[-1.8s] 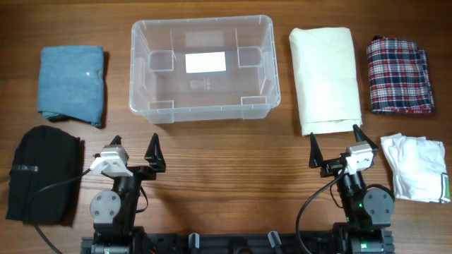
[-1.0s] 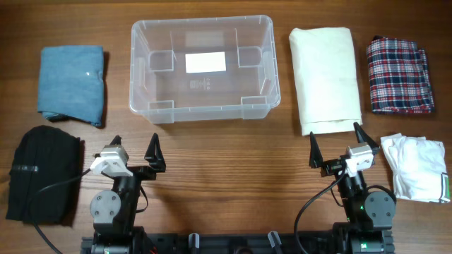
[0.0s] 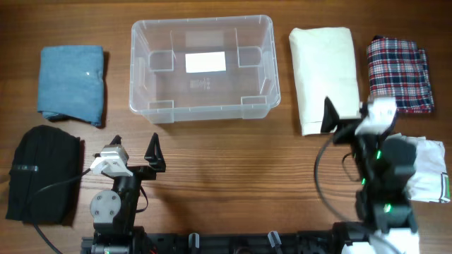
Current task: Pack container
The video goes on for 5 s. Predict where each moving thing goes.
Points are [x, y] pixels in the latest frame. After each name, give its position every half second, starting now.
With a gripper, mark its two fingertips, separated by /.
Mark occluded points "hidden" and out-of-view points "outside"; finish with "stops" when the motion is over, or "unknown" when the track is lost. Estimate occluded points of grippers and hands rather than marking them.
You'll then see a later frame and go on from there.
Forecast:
cream folded cloth: [326, 80] [326, 80] [326, 80] [326, 80] [326, 80] [326, 80] [326, 80] [326, 80] [360, 65] [326, 39] [200, 48]
robot's right gripper: [325, 97]/[368, 95] [306, 61]/[344, 48] [353, 49]/[388, 53] [353, 51]/[387, 54] [351, 64]/[382, 66] [338, 76]/[363, 78] [331, 75]/[353, 77] [337, 77]/[338, 77] [359, 51]/[361, 51] [323, 23]/[325, 20] [211, 44]/[211, 40]

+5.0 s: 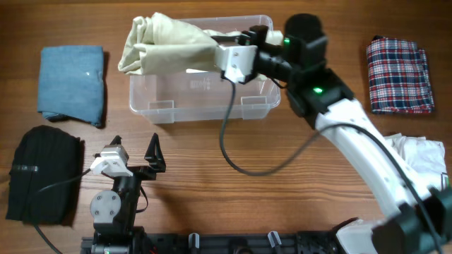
cream folded cloth: [200, 48] [200, 37] [202, 44] [205, 56] [210, 84] stops
plaid folded cloth: [400, 75] [400, 75] [400, 75] [400, 75] [400, 75] [400, 75] [400, 75] [400, 75] [383, 58] [367, 41] [298, 47]
robot's right gripper: [211, 44]/[211, 40] [206, 33]/[206, 30] [207, 40]/[207, 38] [194, 52]/[197, 26] [190, 67]/[210, 27] [363, 6]/[406, 7] [447, 65]/outside [414, 91]/[438, 111] [408, 94]/[411, 97] [372, 33]/[373, 33] [238, 29]/[240, 27]

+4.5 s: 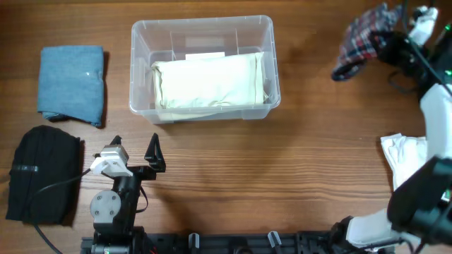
plaid folded cloth: [367, 41] [298, 47] [229, 52] [160, 58] [175, 68] [184, 74] stops
white folded shirt: [417, 168] [417, 168] [417, 168] [417, 168] [417, 168] [417, 168] [417, 168] [417, 168] [417, 168] [417, 168] [408, 142]
robot's right gripper: [372, 33]/[373, 33] [238, 29]/[240, 27] [169, 56]/[171, 55] [157, 61]/[159, 60] [142, 74]/[170, 58] [180, 57]/[212, 39] [217, 64]/[249, 46] [403, 70]/[429, 106] [411, 130]/[421, 166] [417, 149]/[427, 185] [399, 118]/[412, 149]

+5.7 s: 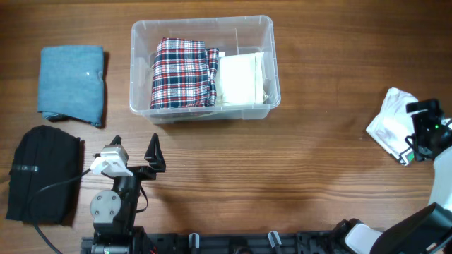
white folded shirt: [402, 125] [402, 125] [402, 125] [395, 114] [361, 95] [299, 72] [237, 50] [243, 66] stops
robot's right gripper: [412, 105]/[419, 139] [414, 134]/[427, 167] [400, 132]/[414, 161] [403, 135]/[405, 140] [384, 79]/[385, 79] [277, 57]/[278, 57] [241, 63]/[242, 63] [233, 72]/[251, 67] [231, 73]/[260, 55] [224, 81]/[250, 64] [224, 79]/[250, 63]

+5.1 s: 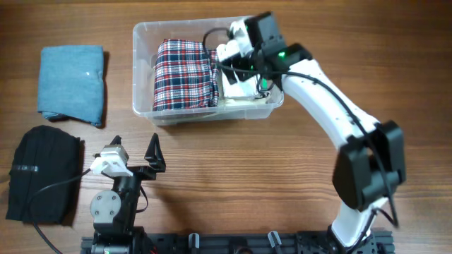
blue folded denim: [71, 85] [71, 85] [71, 85] [71, 85] [71, 85] [71, 85] [71, 85] [72, 79] [73, 71] [74, 62] [124, 51]
robot's left gripper: [121, 136]/[156, 134] [121, 136]/[156, 134] [120, 135]/[155, 133] [115, 118]/[154, 117] [67, 78]/[115, 68] [42, 85]/[82, 73] [79, 81]/[114, 82] [58, 90]/[93, 90] [74, 87]/[75, 87] [53, 56]/[53, 56] [139, 51]/[140, 50]
robot's right gripper: [222, 67]/[251, 52] [326, 9]/[366, 18] [363, 38]/[405, 53] stops

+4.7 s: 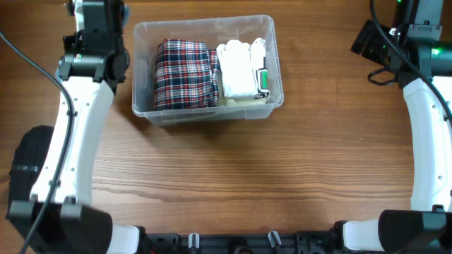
blue folded denim: [92, 49] [145, 52] [147, 53] [154, 56] [171, 64] [184, 71] [182, 71] stops
robot's left gripper: [79, 43]/[79, 43] [145, 59]/[145, 59] [146, 52]/[147, 52] [158, 50]/[158, 50] [148, 57]/[152, 54] [172, 37]/[177, 35] [216, 68]/[225, 69] [196, 60]/[205, 60] [187, 84]/[187, 84] [197, 101]/[197, 101] [174, 90]/[176, 90]

